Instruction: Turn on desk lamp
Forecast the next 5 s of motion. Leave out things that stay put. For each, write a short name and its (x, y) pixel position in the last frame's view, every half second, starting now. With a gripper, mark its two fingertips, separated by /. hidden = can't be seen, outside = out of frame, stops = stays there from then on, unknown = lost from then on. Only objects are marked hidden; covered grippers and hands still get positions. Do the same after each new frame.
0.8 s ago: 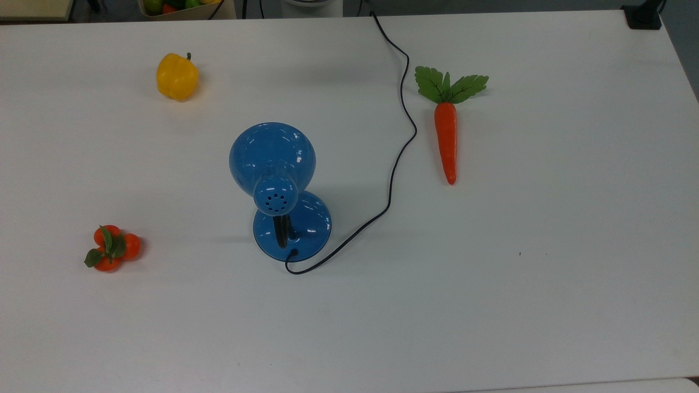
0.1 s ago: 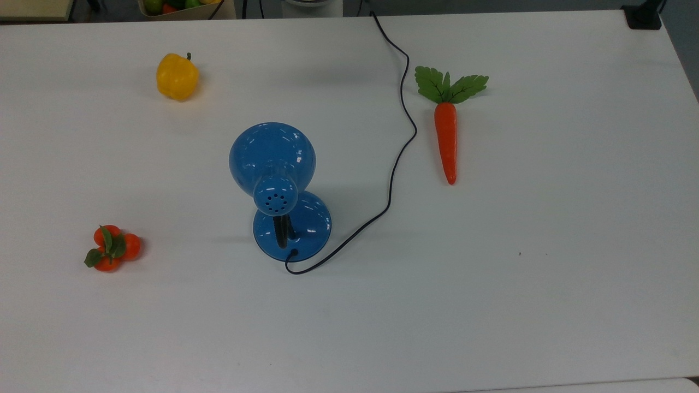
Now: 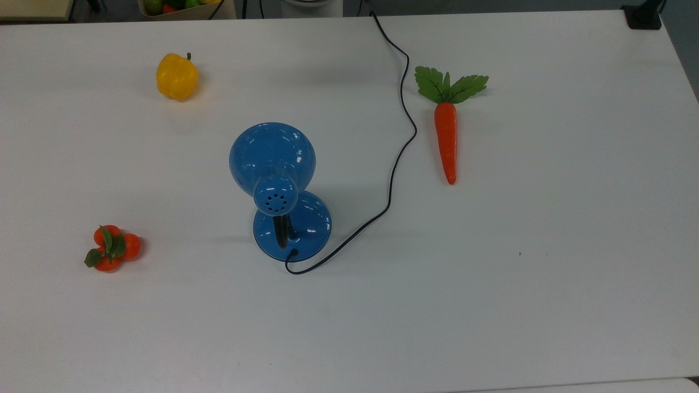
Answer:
black robot gripper: outside outside outside (256, 17)/(261, 17) (260, 65)/(265, 65) (268, 124)/(274, 124) (274, 158)/(279, 158) (280, 180)/(284, 180) (284, 192)/(289, 192) (285, 197)/(289, 197) (286, 198)/(290, 198)

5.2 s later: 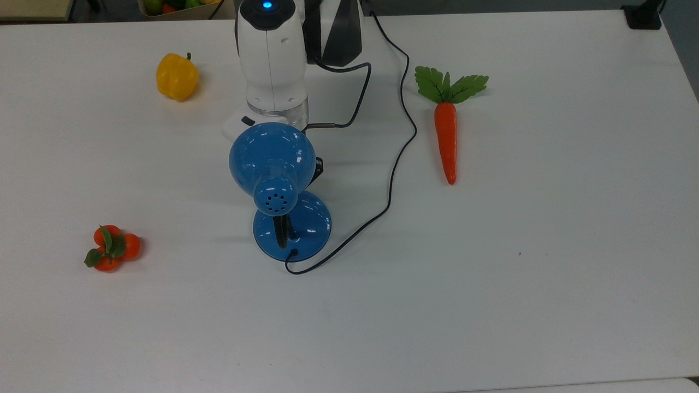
black robot gripper: (286, 199)/(291, 199) (288, 201)/(293, 201) (289, 199)/(293, 199) (290, 196)/(295, 196) (291, 196)/(296, 196) (292, 197)/(296, 197) (292, 198)/(296, 198) (292, 199)/(296, 199) (289, 178)/(293, 178) (283, 108)/(288, 108) outside

